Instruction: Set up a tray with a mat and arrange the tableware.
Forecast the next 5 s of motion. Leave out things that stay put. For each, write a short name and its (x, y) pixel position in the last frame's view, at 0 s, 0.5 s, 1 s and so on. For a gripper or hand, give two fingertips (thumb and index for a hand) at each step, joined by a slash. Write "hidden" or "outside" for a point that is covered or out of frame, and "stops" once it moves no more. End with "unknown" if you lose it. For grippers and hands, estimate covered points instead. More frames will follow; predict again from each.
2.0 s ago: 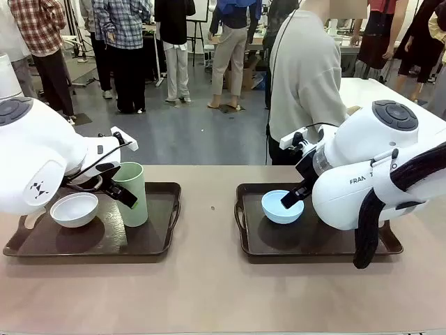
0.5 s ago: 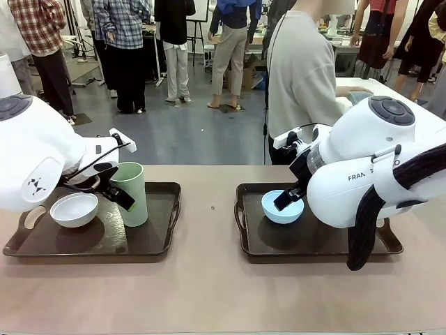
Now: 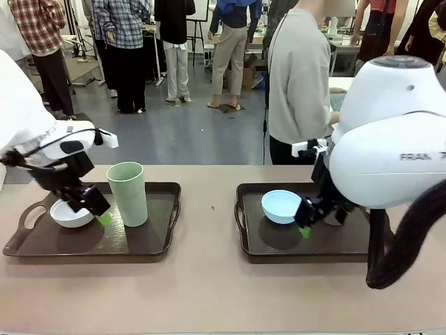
blue cloth mat: (346, 102) (344, 102) (350, 111) (330, 117) (301, 126) (288, 137) (296, 149) (299, 150) (297, 150) (288, 149) (278, 146)
hand on the left: outside (354, 100)/(357, 106) (342, 103)/(346, 112) (318, 109)/(322, 121) (282, 117)/(280, 128) (268, 126)/(260, 137) (274, 135)/(264, 145) (277, 137)/(266, 147) (274, 137)/(263, 146) (266, 135)/(254, 146) (257, 133)/(246, 144)
hand on the right: (343, 93)/(350, 92) (345, 94)/(353, 94) (343, 99)/(351, 102) (325, 104)/(336, 109) (311, 117)/(319, 117) (309, 127)/(319, 131) (322, 137)/(331, 144) (327, 139)/(337, 146) (325, 138)/(334, 146) (318, 136)/(327, 144) (307, 133)/(315, 140)
robot's left gripper: (104, 222)/(79, 210) (80, 223)/(46, 212) (76, 217)/(43, 210) (34, 185)/(11, 197) outside outside stops
robot's right gripper: (340, 224)/(306, 236) (374, 247)/(334, 262) (380, 240)/(339, 251) outside/(418, 207) outside outside outside stops

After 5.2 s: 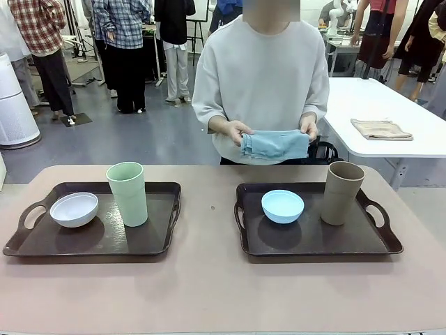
blue cloth mat: (275, 145) (277, 144) (281, 146) (290, 149) (288, 150) (289, 151) (297, 154) (305, 151) (300, 154) (297, 153) (295, 151)
hand on the left: (253, 133)/(242, 143) (259, 123)/(251, 134) (272, 116)/(268, 128) (287, 119)/(287, 130) (295, 118)/(296, 127) (292, 119)/(291, 129) (276, 119)/(274, 129) (250, 126)/(247, 136) (244, 121)/(246, 129) (256, 114)/(256, 121) (272, 108)/(268, 114)
hand on the right: (303, 132)/(311, 139) (307, 134)/(312, 145) (302, 131)/(304, 145) (294, 119)/(300, 130) (298, 119)/(305, 129) (296, 122)/(304, 130) (309, 125)/(319, 131) (343, 131)/(352, 135) (336, 145)/(346, 151) (324, 138)/(333, 145) (314, 125)/(321, 133)
robot's left gripper: outside outside (94, 120)/(61, 139) (162, 147)/(125, 157) (178, 147)/(142, 157) (182, 144)/(147, 154) (241, 153)/(206, 159) (272, 159)/(237, 162) (276, 156)/(242, 159) (272, 162)/(239, 164) (274, 175)/(241, 175)
robot's right gripper: outside outside outside outside outside outside (414, 136)/(414, 157) (384, 152)/(399, 174) (389, 154)/(406, 175) (384, 160)/(400, 180) (379, 171)/(395, 189)

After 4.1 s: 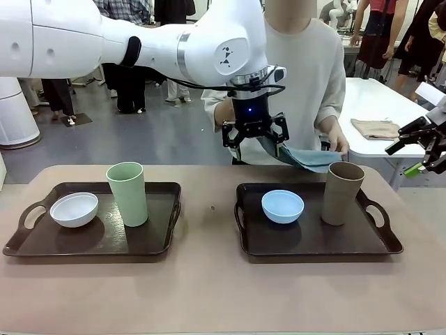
blue cloth mat: (298, 155) (296, 153) (295, 151) (293, 149) (292, 150) (291, 152) (291, 151) (290, 150) (289, 150) (293, 140) (298, 127)
hand on the left: (244, 119)/(247, 126) (259, 113)/(259, 120) (275, 107)/(270, 113) (291, 100)/(282, 106) (297, 110)/(289, 115) (295, 116)/(290, 121) (292, 116)/(289, 122) (289, 115)/(286, 122) (285, 117)/(282, 124) (285, 101)/(283, 109) (286, 80)/(284, 89)
hand on the right: (332, 149)/(342, 155) (322, 136)/(330, 143) (312, 123)/(318, 131) (302, 110)/(307, 119) (307, 111)/(306, 120) (304, 116)/(305, 124) (300, 115)/(305, 123) (299, 112)/(302, 121) (298, 114)/(297, 122) (307, 100)/(305, 109) (318, 82)/(316, 92)
robot's left gripper: (276, 156)/(241, 159) (271, 164)/(238, 166) (274, 179)/(242, 179) (279, 190)/(248, 188) (284, 189)/(252, 188) (275, 192)/(244, 190) (273, 194)/(242, 191) (271, 195)/(241, 193) (272, 201)/(243, 199) (270, 207)/(254, 206) (266, 210)/(260, 210)
robot's right gripper: (388, 154)/(405, 175) (382, 163)/(397, 183) (377, 172)/(393, 190) (362, 182)/(379, 199) (358, 183)/(374, 201) (350, 185)/(365, 202) (339, 180)/(351, 196) (331, 187)/(344, 204) (325, 195)/(337, 211) (322, 202)/(327, 209) (323, 201)/(328, 208)

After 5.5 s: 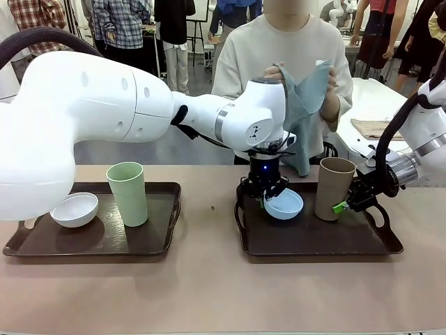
light blue bowl: (283, 204) (289, 182) (293, 164) (293, 163) (293, 161) (293, 160) (293, 160) (293, 160) (293, 160) (293, 160) (291, 176)
brown cup: (334, 188) (358, 160) (378, 137) (379, 136) (379, 136) (380, 136) (380, 136) (380, 136) (380, 136) (380, 136) (368, 163)
blue cloth mat: (301, 116) (298, 112) (297, 114) (304, 141) (310, 169) (316, 199) (318, 223) (319, 232) stops
hand on the left: (283, 64)/(282, 74) (253, 65)/(252, 75) (229, 75)/(229, 84) (234, 119)/(232, 127) (238, 162)/(236, 170) (245, 205)/(245, 214) (241, 204)/(239, 216) (233, 181)/(227, 192) (235, 166)/(230, 174) (224, 165)/(220, 172) (236, 165)/(231, 172)
hand on the right: (330, 68)/(328, 79) (354, 59)/(346, 69) (374, 60)/(364, 70) (379, 107)/(379, 115) (384, 154)/(393, 161) (398, 200)/(413, 207) (383, 202)/(397, 211) (352, 180)/(362, 190) (332, 162)/(337, 171) (311, 154)/(311, 162) (319, 163)/(323, 170)
robot's left gripper: (266, 207)/(263, 207) (265, 199)/(263, 199) (273, 162)/(270, 162) (270, 163)/(268, 163) (271, 163)/(268, 163) (271, 163)/(268, 163) (271, 163)/(268, 163) (271, 163)/(268, 163) (271, 163)/(268, 163) (271, 164)/(268, 164) (272, 181)/(270, 181)
robot's right gripper: (322, 200)/(329, 209) (336, 184)/(348, 197) (362, 147)/(376, 164) (361, 151)/(375, 168) (361, 149)/(376, 166) (361, 149)/(376, 166) (361, 149)/(376, 166) (361, 149)/(376, 166) (361, 149)/(376, 166) (361, 149)/(376, 167) (350, 174)/(365, 190)

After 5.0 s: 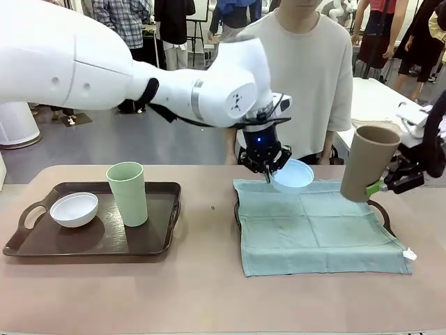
light blue bowl: (291, 176) (290, 190) (291, 193) (289, 205) (287, 207) stops
brown cup: (368, 163) (355, 181) (355, 183) (351, 190) (349, 194) (348, 198) stops
beige cloth mat: (381, 130) (381, 130) (381, 130) (381, 130) (381, 130) (381, 130) (381, 130) (381, 130) (381, 130) (371, 129) (357, 125)
hand on the left: (236, 165)/(231, 172) (233, 166)/(229, 172) (225, 166)/(221, 172) (220, 166)/(217, 172) (272, 157)/(269, 163) (324, 148)/(321, 155) (358, 127)/(355, 134) (389, 129)/(386, 138) (401, 132)/(405, 138) (380, 123)/(380, 130) (364, 114)/(364, 122)
hand on the right: (319, 163)/(323, 170) (320, 164)/(323, 171) (307, 164)/(311, 170) (293, 153)/(297, 160) (313, 130)/(318, 134) (332, 108)/(339, 107) (339, 105)/(345, 104) (353, 111)/(357, 112) (366, 113)/(373, 116) (360, 112)/(369, 116) (351, 106)/(360, 109)
robot's left gripper: (272, 181)/(270, 181) (272, 195)/(270, 196) (272, 199)/(270, 199) (271, 209)/(269, 209) (270, 211)/(268, 211) (279, 209)/(254, 211) (275, 208)/(256, 208) (279, 197)/(250, 196) (264, 179)/(234, 174) (229, 149)/(197, 141) (218, 141)/(184, 134)
robot's right gripper: (350, 174)/(365, 190) (340, 191)/(354, 206) (340, 195)/(354, 209) (336, 200)/(350, 215) (334, 203)/(347, 219) (334, 204)/(348, 221) (347, 200)/(363, 217) (370, 193)/(379, 207) (399, 170)/(393, 180) (392, 147)/(372, 157) (381, 137)/(357, 148)

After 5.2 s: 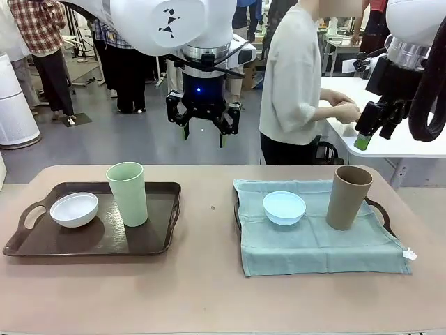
beige cloth mat: (352, 124) (347, 119) (325, 124) (269, 124) (213, 120) (181, 125) (150, 131) (131, 139) (116, 144) (111, 143) (106, 144)
hand on the left: (360, 111)/(359, 119) (346, 112)/(346, 120) (313, 112)/(311, 121) (255, 111)/(249, 119) (199, 105)/(190, 110) (170, 110)/(162, 111) (141, 114)/(135, 113) (116, 123)/(107, 123) (96, 128)/(84, 128) (88, 128)/(75, 129) (82, 128)/(68, 131)
hand on the right: (347, 103)/(356, 106) (342, 104)/(351, 108) (328, 112)/(335, 114) (279, 113)/(288, 114) (227, 113)/(236, 119) (196, 120)/(204, 128) (165, 128)/(171, 136) (151, 136)/(157, 144) (141, 137)/(148, 145) (138, 133)/(146, 142) (135, 134)/(143, 142)
robot's left gripper: (221, 144)/(187, 137) (221, 142)/(188, 135) (221, 142)/(188, 135) (174, 137)/(140, 139) (71, 135)/(36, 145) (49, 136)/(17, 151) (5, 124)/outside outside outside outside outside
robot's right gripper: (383, 138)/(359, 148) (383, 138)/(359, 148) (383, 139)/(359, 149) (409, 160)/(386, 164) outside outside outside outside outside stops

